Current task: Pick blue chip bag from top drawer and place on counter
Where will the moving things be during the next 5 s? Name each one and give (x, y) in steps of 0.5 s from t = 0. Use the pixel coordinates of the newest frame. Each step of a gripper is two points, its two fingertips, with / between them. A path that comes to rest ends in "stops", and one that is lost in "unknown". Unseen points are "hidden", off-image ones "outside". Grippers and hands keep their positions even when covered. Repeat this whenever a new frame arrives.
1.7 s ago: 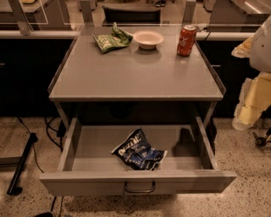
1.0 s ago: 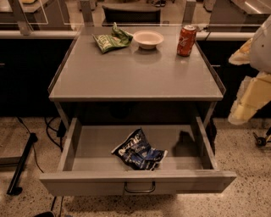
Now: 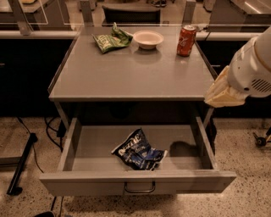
robot gripper: (208, 103)/(206, 98) (195, 111)/(192, 106) (181, 119)/(179, 114) (175, 125)/(174, 120) (166, 130)/(165, 125) (157, 135)/(155, 131) (149, 139)/(147, 135) (146, 142)/(147, 129) (143, 154)/(150, 115) (141, 154)/(148, 117) (139, 153)/(146, 119)

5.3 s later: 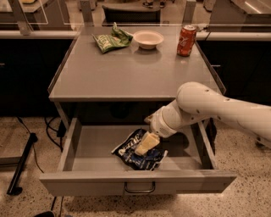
blue chip bag: (139, 152) (138, 153) (137, 154) (136, 155) (136, 155) (138, 153) (147, 147) (158, 131) (166, 114) (164, 97) (163, 81)
robot gripper: (137, 153)/(145, 120) (138, 160)/(146, 128) (136, 166)/(144, 133) (133, 165)/(141, 141) (134, 160)/(138, 147) (136, 155)/(140, 147) (144, 145)/(147, 138) (152, 130)/(156, 123) (160, 112)/(163, 105) (159, 96)/(162, 89) (158, 80)/(161, 72)

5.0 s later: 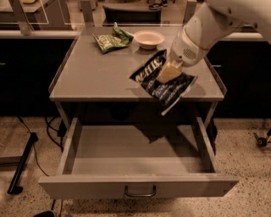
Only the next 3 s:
blue chip bag: (163, 81) (150, 56) (139, 58) (133, 63) (133, 64) (132, 66) (129, 70)
robot gripper: (158, 80)/(161, 72) (147, 56)/(149, 50) (136, 58)/(139, 51) (130, 63)/(133, 56) (130, 63)/(133, 56) (127, 67)/(133, 52) (121, 75)/(133, 43)

